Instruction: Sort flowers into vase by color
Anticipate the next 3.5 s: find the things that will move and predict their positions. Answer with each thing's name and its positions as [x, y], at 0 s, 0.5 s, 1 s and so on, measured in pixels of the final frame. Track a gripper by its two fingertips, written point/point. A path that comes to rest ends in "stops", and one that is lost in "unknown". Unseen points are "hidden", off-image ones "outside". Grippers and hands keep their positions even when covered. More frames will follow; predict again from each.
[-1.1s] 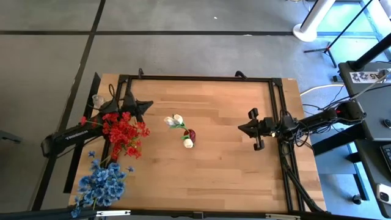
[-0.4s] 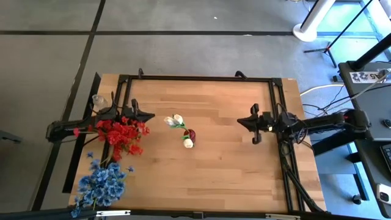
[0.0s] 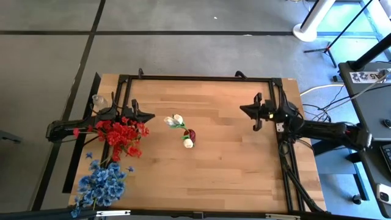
robot's right gripper: [239, 108]/[239, 108] [239, 110]/[239, 110] [242, 123]/[242, 123] [244, 133]/[244, 133] [250, 147]/[250, 147] [243, 129]/[243, 129] stops

